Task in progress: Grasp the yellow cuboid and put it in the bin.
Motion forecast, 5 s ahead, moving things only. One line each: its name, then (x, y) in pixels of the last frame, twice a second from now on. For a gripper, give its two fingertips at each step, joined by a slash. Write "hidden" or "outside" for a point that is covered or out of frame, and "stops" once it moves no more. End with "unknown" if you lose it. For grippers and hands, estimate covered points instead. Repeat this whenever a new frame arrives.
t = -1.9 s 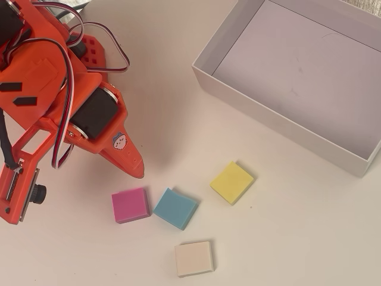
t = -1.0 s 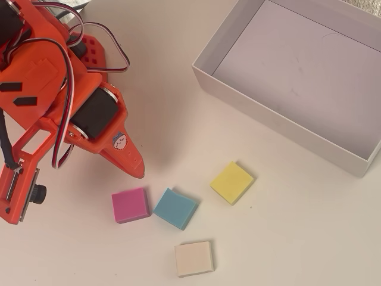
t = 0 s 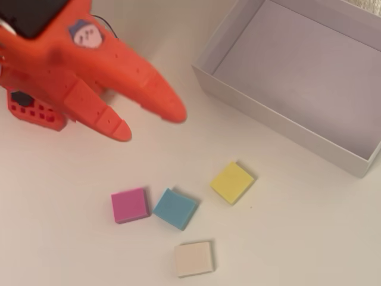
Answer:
yellow cuboid: (232, 183) (232, 183) (232, 183) (232, 183) (232, 183) (227, 183) (243, 151) (288, 73) (318, 18) hidden (318, 117)
gripper: (130, 136)/(179, 129) (162, 164)/(243, 186) (187, 187)/(257, 209) (197, 164)/(264, 187) (208, 177)/(265, 202) (210, 174)/(243, 188) (210, 173)/(225, 179) (248, 193)/(266, 196) (303, 12)/outside (285, 38)/(301, 27) (304, 39)/outside

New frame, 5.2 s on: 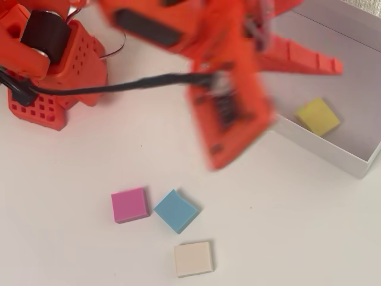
gripper: (335, 69)/outside (146, 190)/(177, 175) (150, 185)/(167, 191) (142, 172)/(143, 172) stops

